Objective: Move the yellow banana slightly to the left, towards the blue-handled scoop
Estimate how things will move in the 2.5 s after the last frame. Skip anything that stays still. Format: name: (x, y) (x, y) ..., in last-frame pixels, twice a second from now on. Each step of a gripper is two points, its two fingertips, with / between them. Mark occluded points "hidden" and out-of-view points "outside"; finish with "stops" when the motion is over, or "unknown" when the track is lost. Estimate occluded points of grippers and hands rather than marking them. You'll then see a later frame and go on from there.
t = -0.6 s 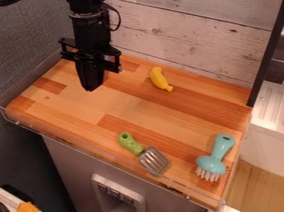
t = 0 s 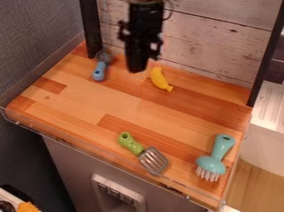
yellow banana: (160, 80) (160, 80) (159, 80) (144, 77) (140, 76) (140, 76)
black robot gripper: (131, 72)/(136, 73) (153, 62)/(157, 63) (157, 72)/(166, 74) (155, 81)/(174, 90) (156, 84)/(169, 90) (158, 86)/(162, 87)

